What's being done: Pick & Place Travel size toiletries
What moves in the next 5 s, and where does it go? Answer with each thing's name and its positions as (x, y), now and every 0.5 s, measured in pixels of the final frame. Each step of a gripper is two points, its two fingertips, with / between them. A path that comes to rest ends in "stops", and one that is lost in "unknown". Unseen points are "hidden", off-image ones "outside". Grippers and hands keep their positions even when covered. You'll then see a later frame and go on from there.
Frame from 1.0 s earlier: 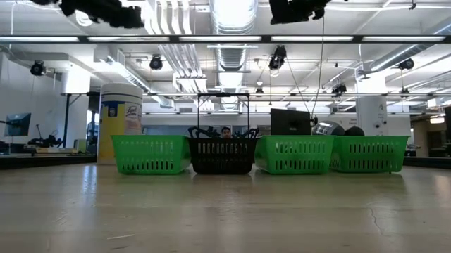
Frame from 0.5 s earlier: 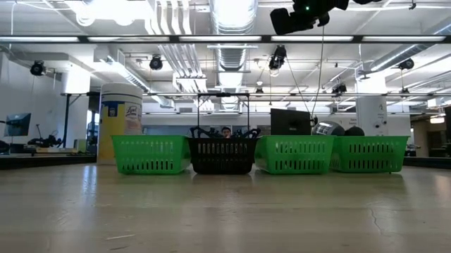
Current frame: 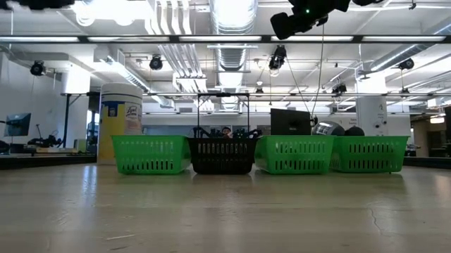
robot's left gripper: (77, 10)/(82, 10) (76, 53)/(80, 52) (77, 62)/(81, 61) (60, 97)/(65, 98) (71, 98)/(75, 98) stops
robot's right gripper: (277, 36)/(284, 34) (278, 40)/(284, 38) (279, 39)/(283, 39) (280, 39)/(282, 39) (279, 40)/(283, 40) (278, 41)/(284, 40) (283, 12)/(287, 16) (361, 13)/(370, 15) (392, 60)/(406, 60) (382, 105)/(393, 108) (384, 106)/(391, 108)

